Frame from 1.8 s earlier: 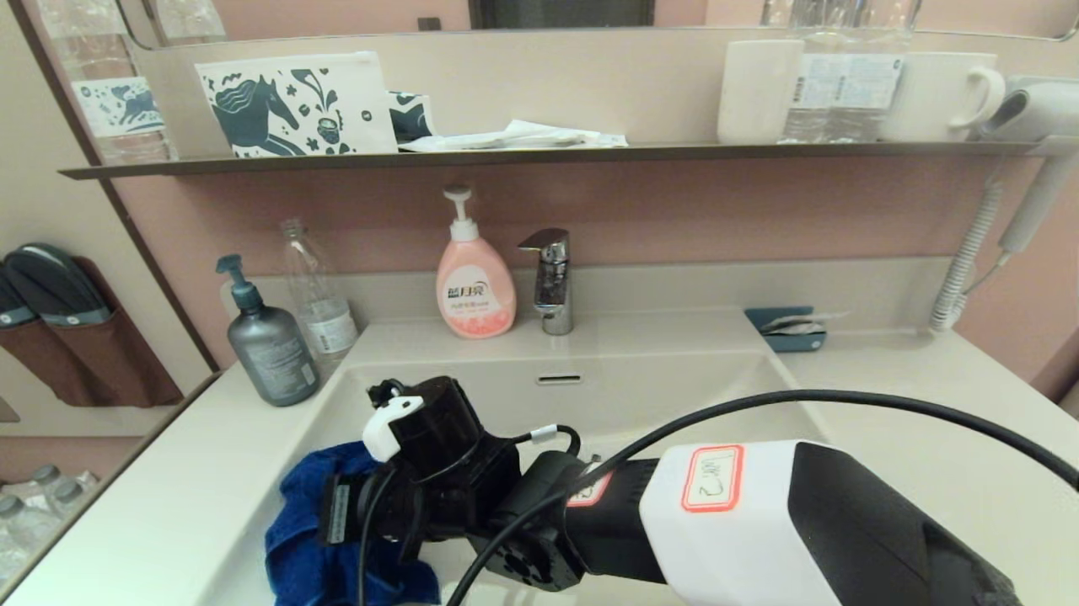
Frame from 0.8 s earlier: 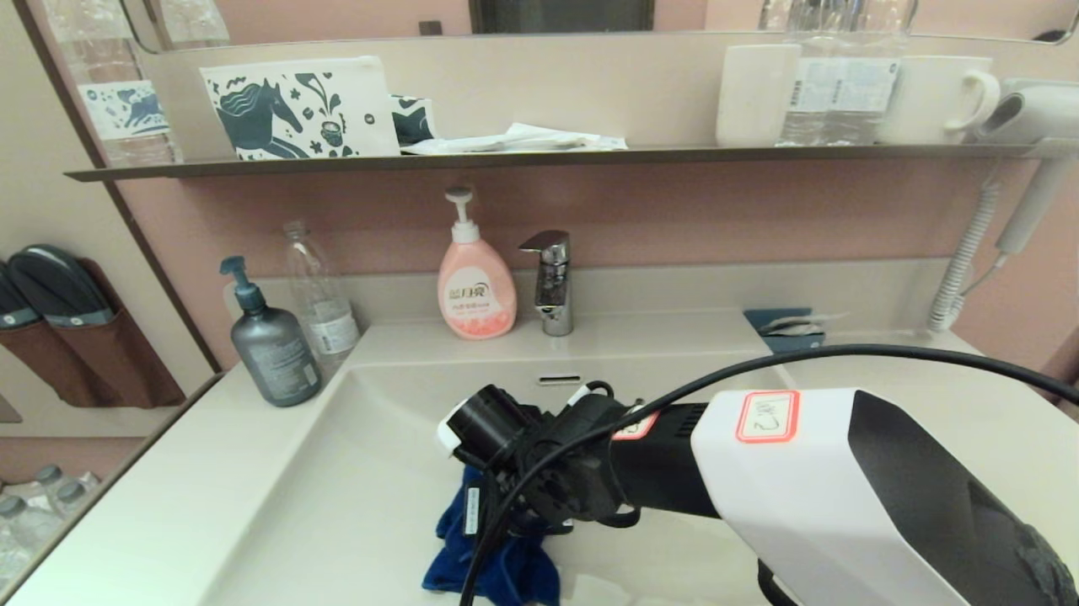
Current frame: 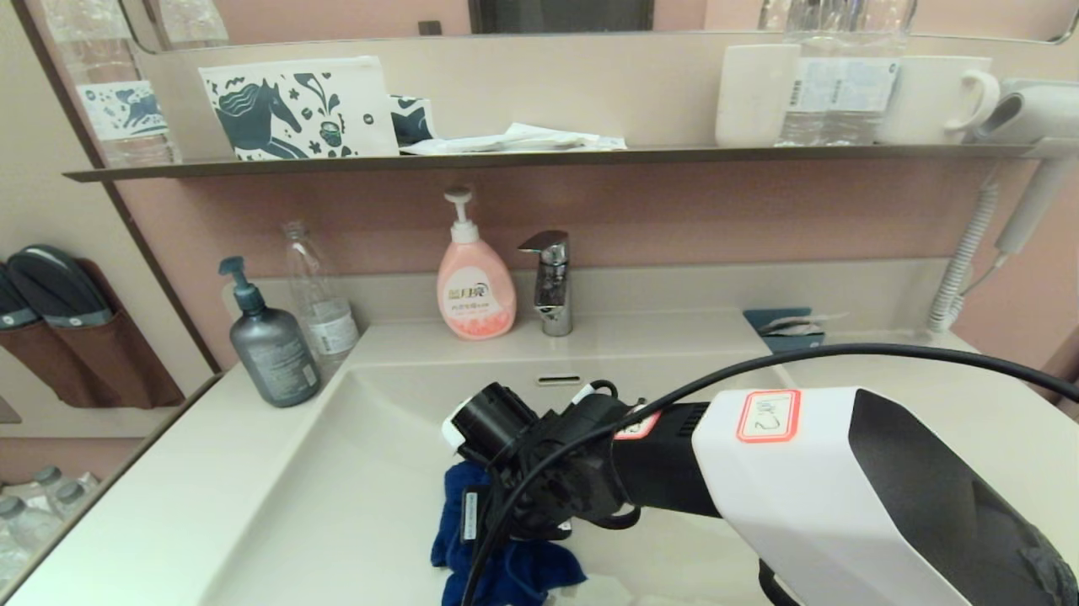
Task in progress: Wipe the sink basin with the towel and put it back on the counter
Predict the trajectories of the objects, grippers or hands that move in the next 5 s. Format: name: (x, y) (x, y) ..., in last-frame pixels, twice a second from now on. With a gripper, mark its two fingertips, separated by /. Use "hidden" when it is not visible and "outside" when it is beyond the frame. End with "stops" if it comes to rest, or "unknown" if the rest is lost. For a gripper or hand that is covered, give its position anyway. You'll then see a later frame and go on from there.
blue towel: (501, 539) (418, 523) (428, 476) (473, 450) (512, 446) (575, 434) (647, 420) (719, 407) (748, 495) (783, 560) (808, 564)
robot's right gripper: (486, 542)/(489, 542) (391, 525)/(393, 524) (440, 452)/(443, 451) (497, 410)/(500, 409) (551, 402)/(554, 402) (614, 397)/(616, 397) (699, 392)/(701, 392) (745, 378)/(748, 378) (779, 477)/(782, 476) (855, 592)/(858, 590) outside/(935, 604)

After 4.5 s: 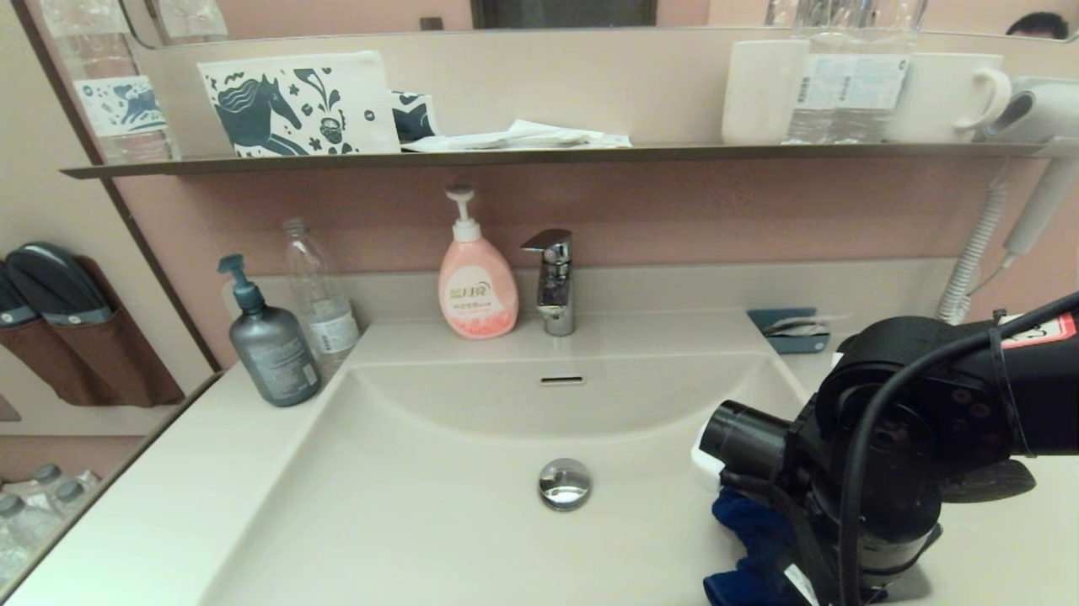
blue towel: (786, 564) (810, 564) (819, 558) (807, 540) (798, 516) (793, 486) (788, 463) (778, 432) (745, 383) (710, 338) (681, 330)
robot's right gripper: (860, 595)/(863, 593) (935, 604)/(938, 602) (920, 580)/(923, 577) (862, 532)/(866, 530) (837, 485)/(840, 483) (807, 427)/(810, 426) (798, 387)/(801, 387) (784, 361)/(787, 360) (752, 313)/(756, 313) (717, 242)/(720, 242) (681, 258)/(683, 259)

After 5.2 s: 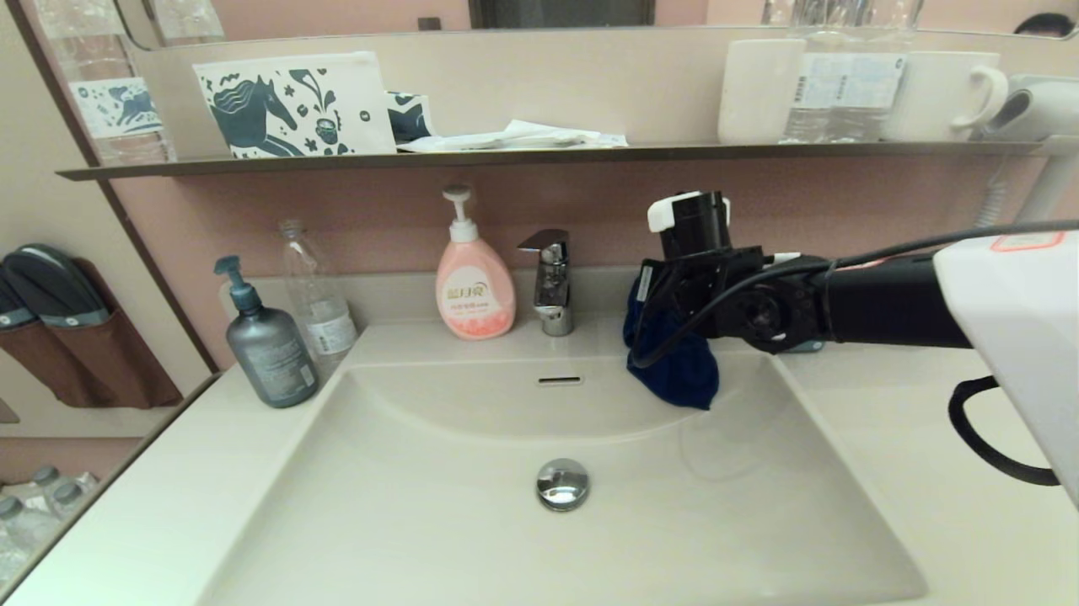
blue towel: (671, 333) (663, 343) (674, 347) (689, 351) (728, 357) (734, 360) (697, 359) (705, 359) (712, 360) (733, 361) (890, 388)
robot's right gripper: (664, 273)/(666, 273) (623, 311)/(626, 311) (604, 327)/(607, 327) (661, 337)/(663, 337) (721, 338)/(724, 338) (704, 334)/(706, 334) (628, 320)/(631, 320) (587, 318)/(589, 318) (661, 319)/(663, 319) (738, 317)/(740, 317) (922, 305)/(926, 305)

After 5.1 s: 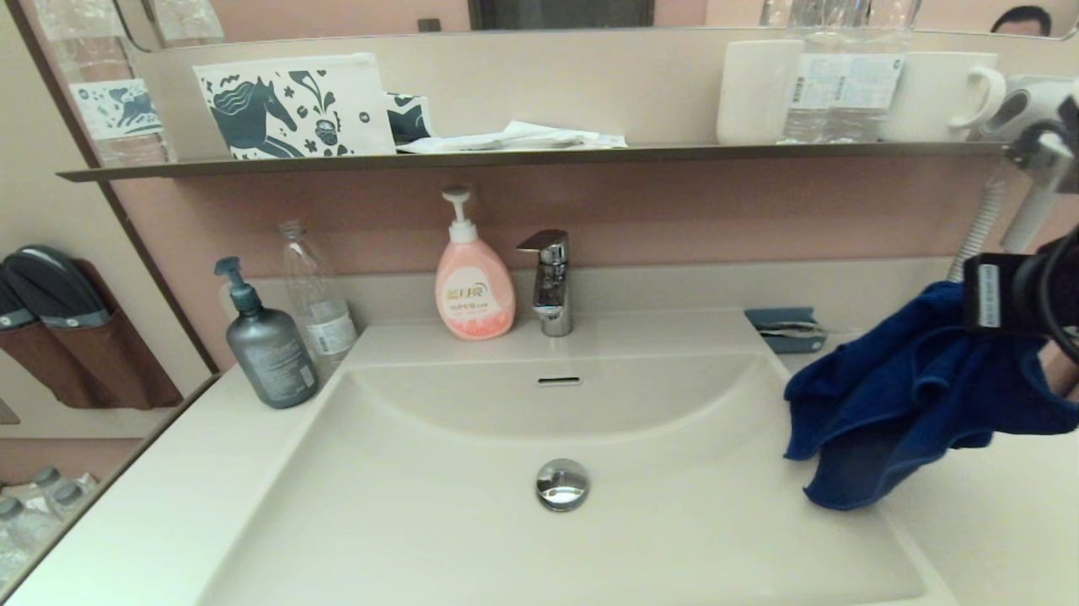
blue towel: (912, 392) (1032, 457) (1005, 436) (1009, 505) (984, 493) (938, 459) (924, 431) (955, 423) (985, 415) (972, 431) (944, 455)
robot's right gripper: (957, 309)/(962, 309) outside (1056, 370)/(1061, 371) (1069, 508)/(1074, 509) (1010, 519)/(1014, 520) (954, 476)/(957, 476) (909, 437)/(912, 438) (962, 411)/(965, 412) (1035, 420)/(1038, 421) (955, 496)/(958, 497) (884, 559)/(888, 559)

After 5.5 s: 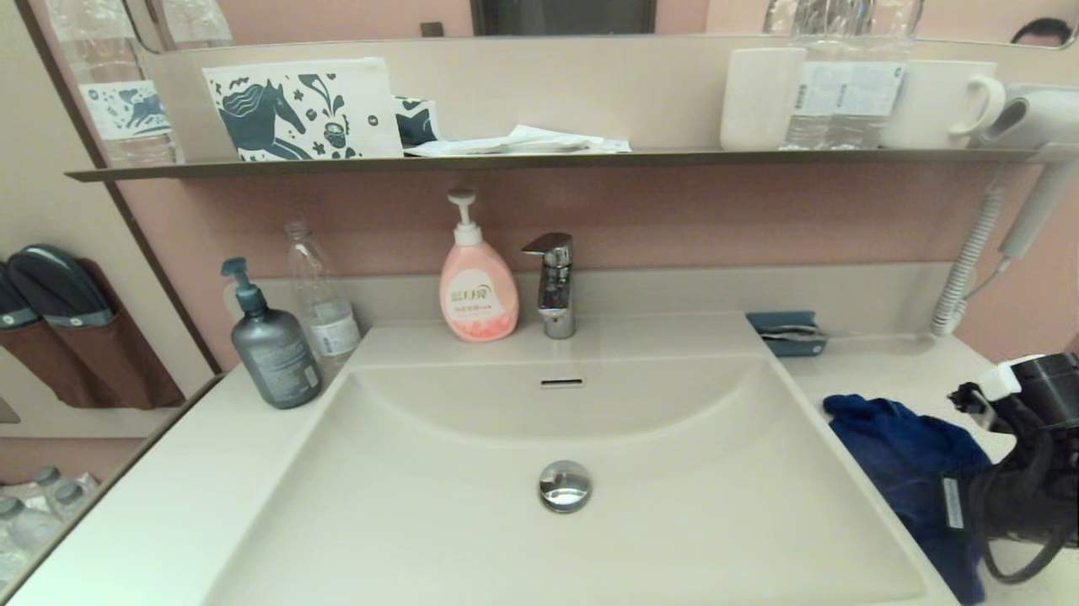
blue towel: (914, 481) (912, 442) (911, 403) (891, 393) (913, 433) (978, 434) (1007, 438) (1017, 453) (1026, 468) (1052, 484) (1062, 493)
robot's right gripper: (954, 548)/(958, 548) (995, 486)/(999, 486) (964, 414)/(967, 415) (891, 392)/(894, 393) (926, 457)/(930, 457) (1036, 392)/(1039, 393) (1056, 339)/(1059, 340) (1029, 381)/(1033, 383) outside (1026, 420)/outside outside

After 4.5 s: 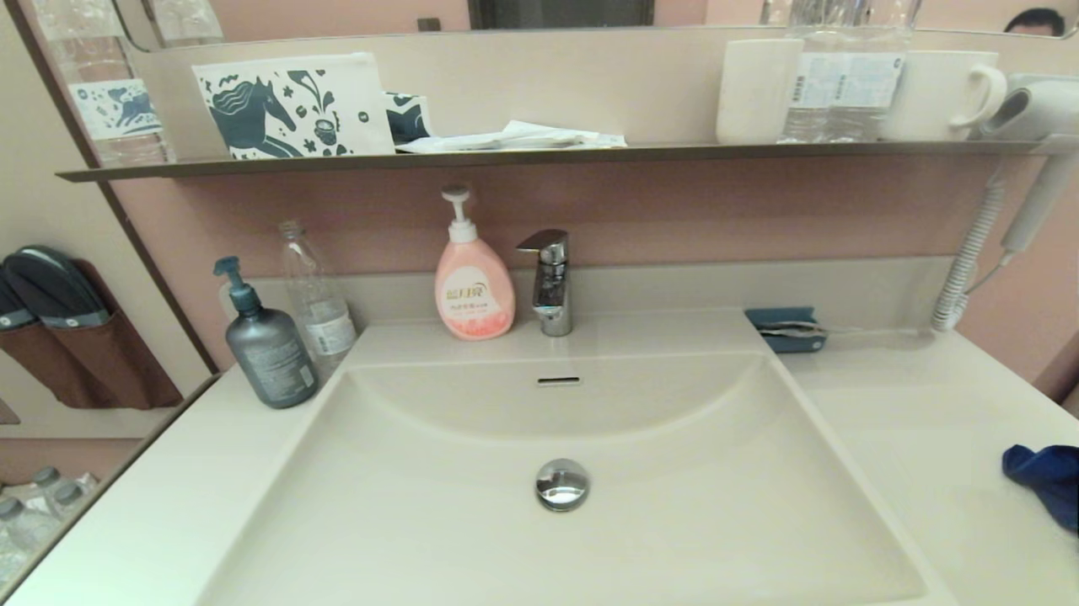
blue towel: (1054, 485) (1062, 493) (1059, 485) (1025, 424) (990, 371) (946, 376) (908, 381) (912, 389) (917, 396) stops
robot's right gripper: outside outside outside outside (1041, 282)/(1044, 283) (965, 283)/(969, 284) (905, 321)/(926, 329) (897, 378)/(974, 394) (972, 406)/outside (1044, 405)/outside (1014, 387)/(1017, 387)

